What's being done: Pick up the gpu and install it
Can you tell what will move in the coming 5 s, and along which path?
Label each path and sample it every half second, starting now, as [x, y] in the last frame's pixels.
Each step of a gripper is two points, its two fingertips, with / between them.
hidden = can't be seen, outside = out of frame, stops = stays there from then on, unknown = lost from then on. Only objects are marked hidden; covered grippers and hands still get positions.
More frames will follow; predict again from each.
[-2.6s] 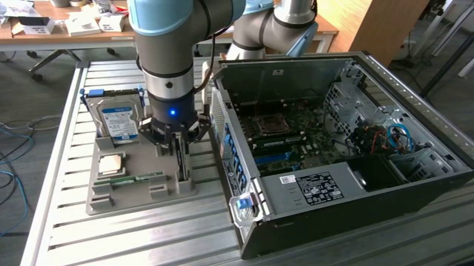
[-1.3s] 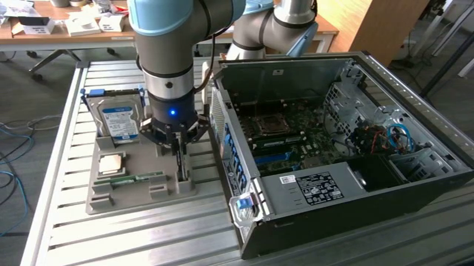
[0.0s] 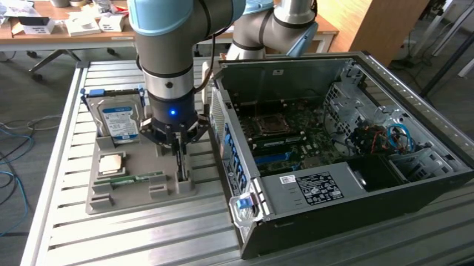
graphics card: [180, 152] [180, 152] [180, 152] [179, 149] [179, 145] [178, 139] [178, 133] [177, 127] [177, 121] [176, 116] [175, 111]
gripper: [164, 160]/[155, 160] [164, 160]/[155, 160] [164, 159]/[155, 160] [163, 157]/[155, 158] [163, 153]/[155, 154] [163, 148]/[154, 149] [162, 142]/[153, 143] [162, 136]/[153, 137] [161, 131]/[152, 132] [161, 126]/[151, 127] [161, 121]/[151, 122]

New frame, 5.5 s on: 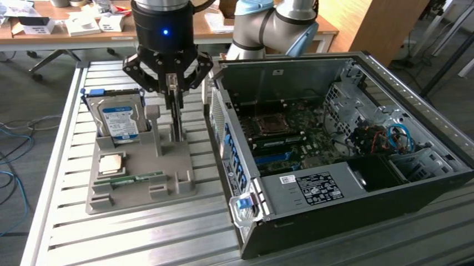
graphics card: [175, 106] [174, 100] [174, 93] [174, 88] [173, 84] [173, 79] [175, 79] [179, 78] [185, 78] [191, 77] [197, 76]
gripper: [160, 116]/[150, 117] [160, 111]/[150, 112] [160, 105]/[149, 106] [159, 97]/[148, 98] [159, 91]/[147, 91] [159, 91]/[147, 91] [161, 90]/[150, 91] [165, 90]/[154, 90] [171, 90]/[160, 90] [177, 89]/[166, 90] [183, 89]/[172, 89]

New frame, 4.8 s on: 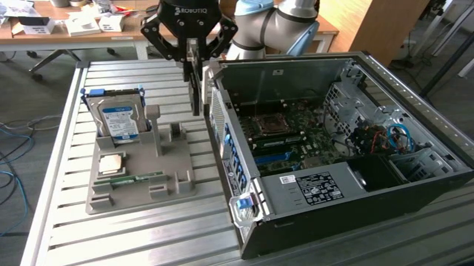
graphics card: [195, 77] [200, 76] [206, 76] [213, 75] [219, 75] [225, 74] [231, 74] [237, 73] [244, 73] [251, 72] [260, 72]
gripper: [180, 89]/[170, 90] [186, 89]/[175, 89] [192, 89]/[181, 89] [198, 88]/[188, 89] [206, 88]/[196, 88] [212, 87]/[202, 88] [218, 87]/[208, 87] [224, 87]/[215, 87] [231, 86]/[222, 87] [238, 86]/[229, 86] [247, 85]/[238, 86]

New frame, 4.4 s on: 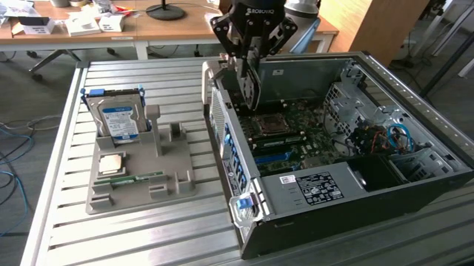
graphics card: [249, 72] [258, 72] [267, 71] [275, 71] [282, 70] [290, 70] [296, 69] [302, 69] [308, 68] [313, 68] [318, 67]
gripper: [237, 86]/[228, 86] [245, 85]/[236, 86] [255, 85]/[246, 85] [265, 84]/[256, 84] [273, 84]/[265, 84] [281, 83]/[273, 84] [288, 83]/[280, 83] [293, 83]/[285, 83] [299, 82]/[292, 82] [306, 82]/[298, 82] [312, 82]/[304, 82]

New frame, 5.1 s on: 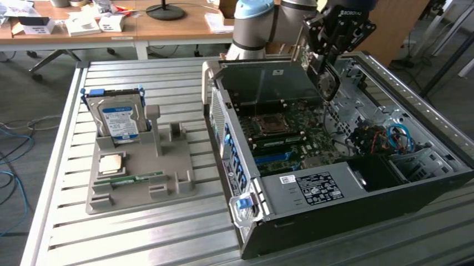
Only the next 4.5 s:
graphics card: [319, 67] [324, 67] [328, 66] [330, 66] [330, 66] [329, 66] [329, 66] [328, 66] stops
gripper: [313, 82]/[305, 82] [318, 81]/[311, 82] [322, 81]/[315, 82] stops

